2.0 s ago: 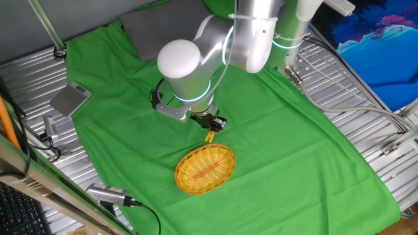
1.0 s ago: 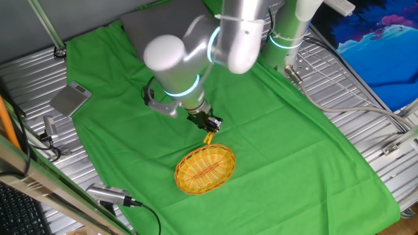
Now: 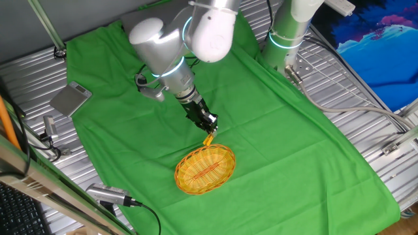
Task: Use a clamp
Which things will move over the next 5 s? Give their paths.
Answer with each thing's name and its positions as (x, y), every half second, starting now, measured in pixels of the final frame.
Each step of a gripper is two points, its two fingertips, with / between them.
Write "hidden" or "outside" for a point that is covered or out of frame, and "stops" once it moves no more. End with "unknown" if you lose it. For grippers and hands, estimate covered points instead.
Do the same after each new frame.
yellow clothespin: (208, 140) (208, 142) (208, 142) (208, 142) (208, 141) (206, 141) (204, 140) (202, 141) stops
gripper: (214, 136)/(212, 135) (215, 136)/(212, 135) (214, 137)/(212, 136) (214, 137)/(212, 136) (214, 136)/(211, 135) (211, 135)/(208, 134) (209, 134)/(206, 133) (207, 134)/(204, 133) (205, 135)/(202, 134) stops

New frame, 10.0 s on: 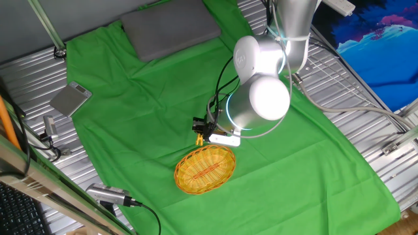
yellow clothespin: (200, 139) (203, 138) (205, 138) (207, 138) (211, 138) (216, 139) (221, 140) (223, 141) (225, 141) stops
gripper: (202, 132)/(199, 131) (206, 131)/(203, 130) (208, 131)/(205, 130) (210, 130)/(207, 130) (217, 132)/(214, 131) (221, 132)/(218, 131) (224, 132)/(221, 132) (226, 133)/(223, 132) (229, 133)/(226, 133) stops

